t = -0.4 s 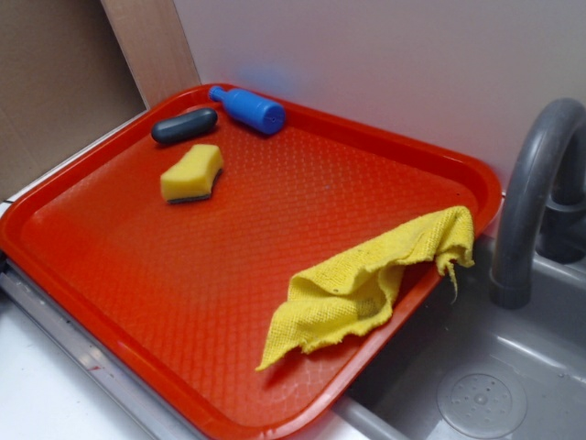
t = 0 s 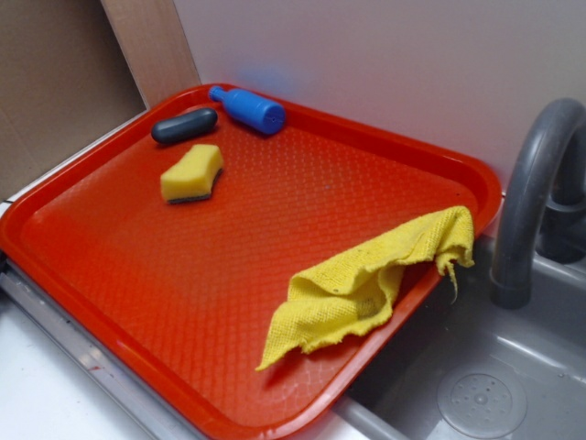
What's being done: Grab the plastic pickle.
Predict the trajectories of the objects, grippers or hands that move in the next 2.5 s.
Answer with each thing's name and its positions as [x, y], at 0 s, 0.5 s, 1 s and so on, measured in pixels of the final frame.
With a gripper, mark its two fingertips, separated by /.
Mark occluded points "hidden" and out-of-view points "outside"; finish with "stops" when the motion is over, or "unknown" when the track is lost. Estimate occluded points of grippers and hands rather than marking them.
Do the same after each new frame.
robot's right gripper: outside outside/[11, 29] [114, 64]/[130, 86] [177, 114]/[193, 137] [192, 130]/[204, 147] [170, 117]/[184, 134]

